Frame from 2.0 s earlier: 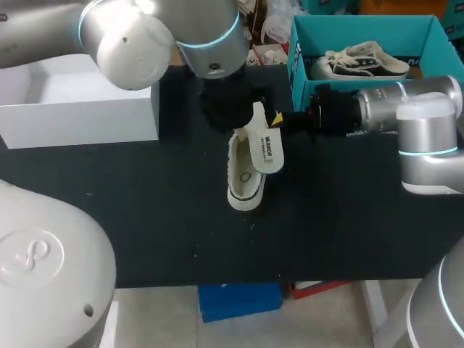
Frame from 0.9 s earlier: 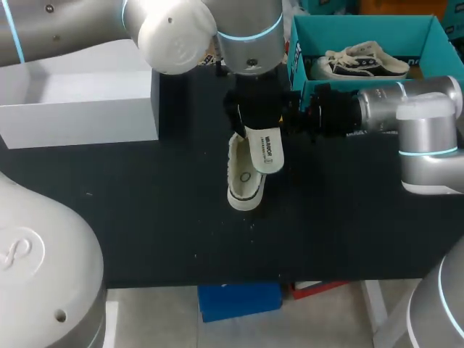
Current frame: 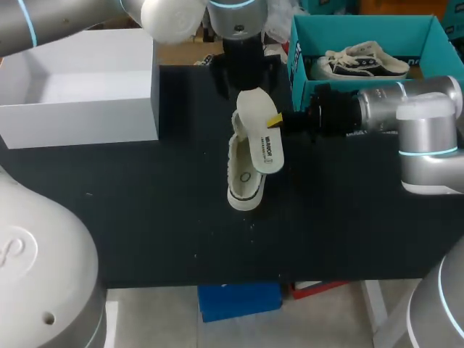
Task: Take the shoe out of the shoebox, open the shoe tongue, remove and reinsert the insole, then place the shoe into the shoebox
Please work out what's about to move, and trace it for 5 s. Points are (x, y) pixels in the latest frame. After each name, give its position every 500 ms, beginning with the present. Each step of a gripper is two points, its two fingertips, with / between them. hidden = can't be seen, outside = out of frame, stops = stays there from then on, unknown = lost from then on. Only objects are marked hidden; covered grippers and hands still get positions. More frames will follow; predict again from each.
robot's left gripper: (270, 93)/(233, 98) (266, 76)/(230, 81) (271, 73)/(235, 79) (280, 95)/(242, 100) (282, 120)/(242, 124) (285, 126)/(245, 132) (265, 131)/(231, 141) (257, 126)/(230, 144) (249, 123)/(232, 147) (246, 122)/(240, 142) (257, 122)/(255, 133)

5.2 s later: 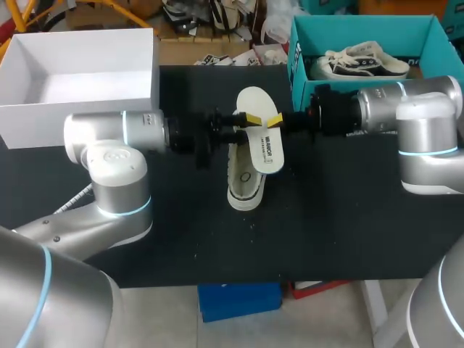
white insole: (260, 130) (260, 130) (261, 130) (257, 139) (245, 163) (227, 190) (217, 206) (217, 205) (227, 195) (235, 185) (241, 177)
robot's left gripper: (262, 123)/(259, 134) (260, 128)/(259, 134) (261, 129)/(261, 131) (259, 135)/(258, 137) (242, 167)/(242, 169) (226, 190)/(225, 191) (219, 206)/(217, 208) (219, 204)/(217, 206) (229, 191)/(227, 193) (237, 182)/(235, 184) (243, 174)/(242, 176)
robot's right gripper: (266, 126)/(266, 127) (266, 126)/(266, 127) (266, 126)/(266, 127) (276, 120)/(278, 138) (302, 131)/(310, 158) (331, 147)/(343, 175) (348, 157)/(361, 185) stops

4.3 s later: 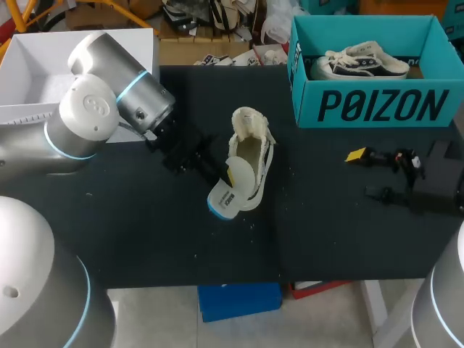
white insole: (232, 188) (238, 180) (245, 172) (247, 175) (248, 174) (249, 170) (249, 168) (249, 165) (249, 162) stops
robot's left gripper: (234, 186)/(232, 187) (241, 176)/(239, 178) (247, 171)/(246, 172) (253, 165)/(237, 176) (249, 181)/(239, 187) (245, 181)/(244, 182) (246, 179)/(244, 180) (244, 173)/(243, 174) (252, 164)/(243, 170) (249, 177)/(243, 181) (247, 177)/(245, 179)

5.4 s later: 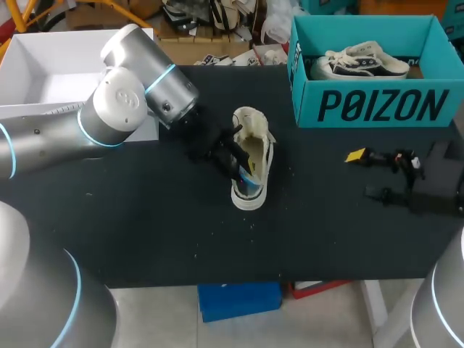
robot's left gripper: (252, 175)/(246, 180) (257, 154)/(233, 173) (239, 173)/(230, 176) (233, 183)/(233, 183) (236, 186)/(236, 186) (238, 185)/(238, 185) (241, 182)/(241, 182) (243, 187)/(243, 187) (247, 190)/(247, 190) (254, 168)/(254, 168) (223, 127)/(223, 127)

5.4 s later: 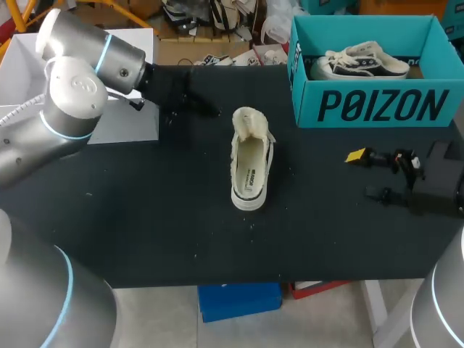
robot's left gripper: (222, 113)/(222, 113) (240, 107)/(240, 107) (245, 125)/(245, 125) (238, 112)/(238, 112) (260, 117)/(260, 117) (258, 146)/(258, 146) (259, 143)/(259, 143) (247, 135)/(247, 135) (239, 133)/(230, 137) (229, 128)/(210, 133) (240, 138)/(218, 140)

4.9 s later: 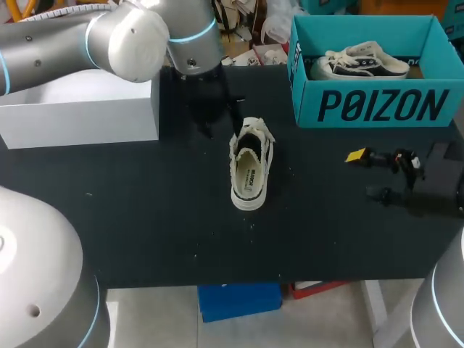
black and white canvas shoe: (251, 163) (251, 163) (251, 163) (251, 163) (248, 158) (241, 135) (233, 112) (234, 104) (191, 54) (127, 40) (85, 53)
white insole: (250, 167) (250, 167) (250, 167) (250, 167) (247, 162) (241, 139) (233, 116) (235, 107) (195, 58) (130, 45) (87, 58)
robot's left gripper: (238, 136)/(216, 138) (242, 148)/(221, 149) (239, 160)/(220, 161) (238, 163)/(225, 164) (234, 161)/(233, 161) (228, 128)/(226, 128) (219, 106)/(218, 106) (219, 98)/(217, 98) (179, 57)/(178, 58) (118, 46)/(118, 47) (79, 59)/(79, 60)

